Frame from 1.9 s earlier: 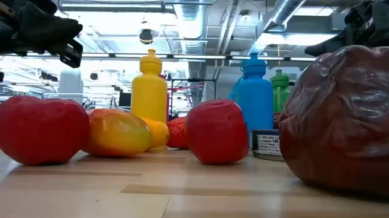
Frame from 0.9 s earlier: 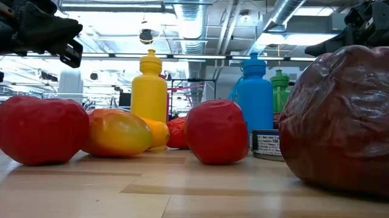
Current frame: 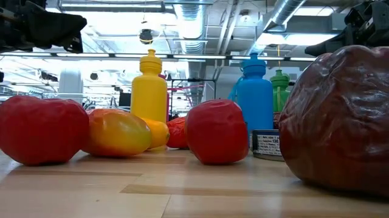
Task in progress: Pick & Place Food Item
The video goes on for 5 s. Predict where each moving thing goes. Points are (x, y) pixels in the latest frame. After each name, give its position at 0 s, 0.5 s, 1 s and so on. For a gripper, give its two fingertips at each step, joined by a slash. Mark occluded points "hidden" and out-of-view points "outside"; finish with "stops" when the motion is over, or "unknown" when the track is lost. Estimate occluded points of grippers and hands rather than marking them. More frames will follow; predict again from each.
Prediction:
robot's left gripper: (85, 21)/(83, 20) (83, 1)/outside outside outside outside outside outside outside (167, 25)/(174, 17) (157, 51)/(165, 46) (157, 59)/(168, 56)
robot's right gripper: (306, 51)/(306, 51) (306, 51)/(306, 51) (306, 43)/(306, 43) (305, 38)/(305, 38) outside outside/(293, 2) outside outside outside (314, 6)/(314, 6) (314, 6)/(314, 6)

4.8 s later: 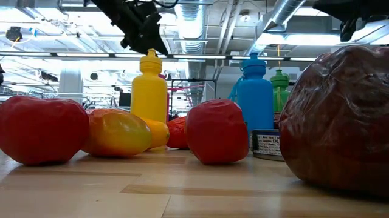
pink water bottle: (156, 108) (156, 108) (155, 108) (154, 108) (141, 92) (127, 77) (114, 62) (109, 76) (104, 91) (101, 102) (100, 104)
robot's left gripper: (157, 58)/(167, 55) (155, 67)/(165, 65) (153, 75)/(163, 73) (157, 74)/(160, 74) (162, 61)/(164, 61) (153, 15)/(154, 14) (120, 34)/(122, 34) (108, 54)/(110, 54) (106, 61)/(108, 61) (104, 71)/(106, 71) (102, 73)/(104, 74)
robot's right gripper: (314, 6)/(314, 6) (314, 6)/(314, 6) (314, 6)/(314, 6) (313, 11)/(313, 11) (313, 11)/(313, 11) (313, 12)/(313, 12) (313, 13)/(313, 13) stops

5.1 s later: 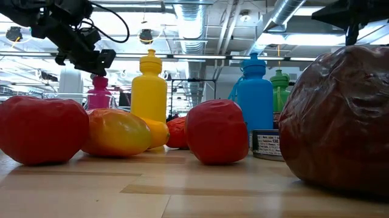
green water bottle: (280, 108) (280, 108) (280, 108) (280, 108) (280, 108) (280, 108) (280, 108) (280, 108) (274, 93) (268, 75) (254, 58)
robot's left gripper: (102, 74)/(104, 74) (104, 76)/(107, 76) (99, 75)/(107, 76) (109, 58)/(122, 54) (122, 11)/(131, 1) (125, 2)/outside (125, 1)/outside (125, 2)/outside (125, 2)/outside (129, 1)/outside (149, 11)/outside
robot's right gripper: (312, 16)/(312, 16) (312, 17)/(312, 17) (312, 17)/(312, 17) (312, 16)/(312, 16) (306, 16)/(307, 20) (285, 45)/(295, 49) (273, 61)/(281, 65) (271, 70)/(279, 74) (272, 77)/(275, 78) (271, 62)/(272, 63) (253, 24)/(254, 25)

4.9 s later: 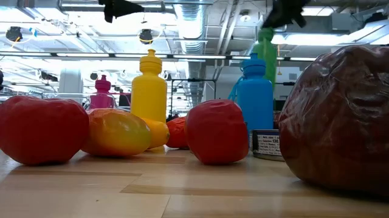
green water bottle: (263, 61) (219, 46) (191, 35) (188, 28) (184, 21) (172, 25) (154, 36) (136, 47) (125, 64) (120, 84) (119, 97)
robot's left gripper: (145, 10)/outside (157, 4)/outside (161, 2)/outside (179, 2)/outside (191, 2)/outside outside outside (134, 16)/(143, 14) (126, 37)/(136, 38) (118, 53)/(129, 52) (118, 66)/(130, 66)
robot's right gripper: (260, 30)/(262, 31) (214, 12)/(215, 14) outside outside outside outside outside outside outside outside outside

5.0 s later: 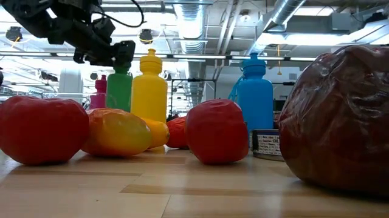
green water bottle: (119, 97) (119, 101) (120, 105) (120, 109) stops
yellow water bottle: (149, 102) (149, 102) (149, 102) (149, 102) (149, 102) (149, 102) (149, 102) (149, 102) (149, 102) (149, 102) (150, 91)
robot's left gripper: (118, 66)/(130, 66) (118, 72)/(130, 72) (115, 78)/(127, 78) (117, 80)/(130, 80) (115, 79)/(132, 78) (121, 55)/(138, 47) (142, 31)/(144, 10) (153, 51)/(156, 36) (156, 67)/(159, 56) (155, 70)/(156, 62) (157, 62)/(159, 54)

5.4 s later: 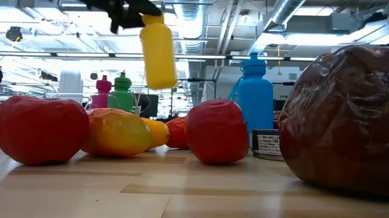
yellow water bottle: (157, 50) (110, 42) (95, 71) (84, 93) (86, 102) (88, 105) (89, 107) stops
robot's left gripper: (154, 23)/(160, 14) (108, 20)/(118, 18) (95, 45)/(107, 45) (85, 63)/(97, 64) (84, 71)/(97, 71) (86, 74)/(99, 75) (89, 76)/(105, 77) (95, 70)/(114, 71) (94, 48)/(112, 46) (100, 4)/outside outside
robot's right gripper: outside outside outside outside outside outside outside outside outside outside/(256, 5) (250, 25)/(252, 37)

